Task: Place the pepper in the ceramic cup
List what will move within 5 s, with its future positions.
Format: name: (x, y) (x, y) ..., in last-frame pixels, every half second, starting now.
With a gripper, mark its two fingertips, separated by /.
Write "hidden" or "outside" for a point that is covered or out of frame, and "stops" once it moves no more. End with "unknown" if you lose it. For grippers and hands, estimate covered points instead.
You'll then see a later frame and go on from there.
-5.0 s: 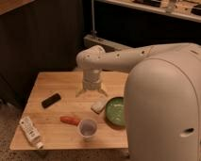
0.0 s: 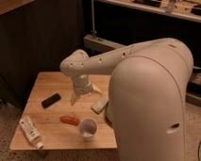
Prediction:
robot's right gripper: (97, 96)/(73, 106) (95, 95)/(72, 107) (92, 94)/(71, 109) (90, 94)/(69, 110) (89, 95)/(69, 112) (88, 96)/(69, 114) (88, 97)/(69, 115) (86, 98)/(68, 116) (83, 99)/(66, 118) (83, 101)/(67, 120) (83, 102)/(66, 122)

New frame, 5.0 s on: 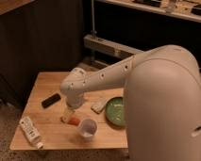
robot's right gripper: (83, 102)/(66, 122) (83, 103)/(67, 122) (83, 104)/(67, 123) (83, 105)/(67, 124) (83, 106)/(67, 125) (82, 106)/(66, 126) stops

